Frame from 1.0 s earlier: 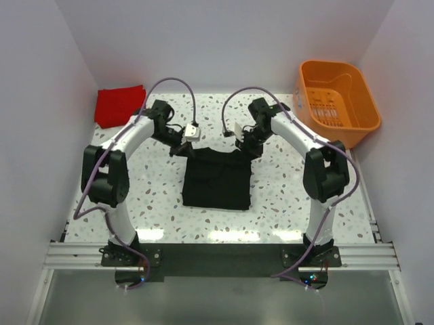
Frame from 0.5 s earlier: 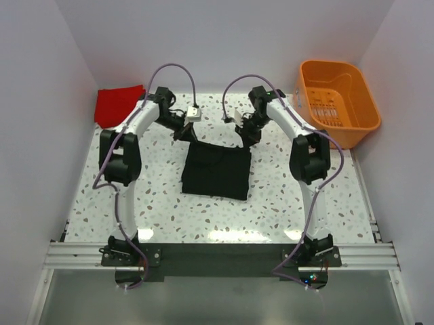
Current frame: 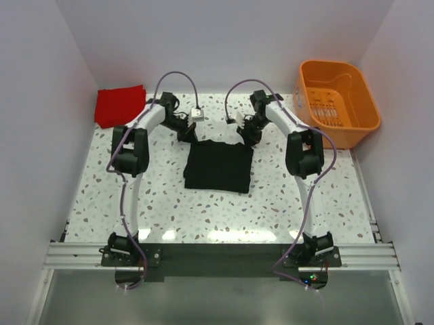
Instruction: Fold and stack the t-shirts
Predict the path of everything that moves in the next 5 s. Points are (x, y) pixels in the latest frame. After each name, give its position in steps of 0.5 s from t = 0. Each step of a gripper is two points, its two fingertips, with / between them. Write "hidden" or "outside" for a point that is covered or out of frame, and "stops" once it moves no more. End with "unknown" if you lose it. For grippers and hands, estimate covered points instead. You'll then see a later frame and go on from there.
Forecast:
black t-shirt: (218, 167) (219, 154) (221, 146) stops
robot's left gripper: (198, 143)/(198, 143) (196, 125)/(196, 125) (200, 123)/(200, 123) (187, 112)/(196, 121) (216, 152)/(220, 153) (206, 164)/(210, 159) (195, 162)/(200, 158) (153, 133)/(166, 129) (149, 151)/(165, 145) (149, 152)/(165, 145) (168, 153)/(181, 144)
robot's right gripper: (247, 148)/(247, 148) (249, 133)/(249, 133) (249, 127)/(249, 127) (246, 118)/(257, 104) (224, 154)/(229, 152) (235, 167)/(239, 169) (252, 170)/(256, 172) (214, 142)/(219, 137) (193, 168)/(196, 162) (193, 167)/(194, 164) (195, 164)/(195, 164)

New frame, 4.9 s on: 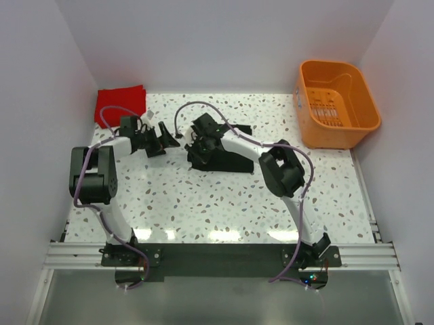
black t-shirt: (221, 148) (220, 150) (215, 150) (205, 136) (185, 121) (160, 108) (148, 98) (140, 91) (134, 91) (129, 96) (124, 102)
robot's left gripper: (166, 152)/(179, 144) (187, 149)/(195, 138) (202, 151)/(207, 141) (202, 138)/(203, 137) (173, 108)/(175, 108) (153, 101)/(155, 102) (140, 92)/(142, 92) (133, 85)/(135, 86) (127, 86)/(128, 87) (120, 91)/(122, 92) (96, 77)/(117, 87)
robot's right gripper: (195, 164)/(195, 164) (192, 159)/(192, 159) (188, 155)/(188, 155) (187, 156)/(193, 148) (208, 136)/(221, 122) (210, 143)/(223, 129) (211, 145)/(224, 131) stops

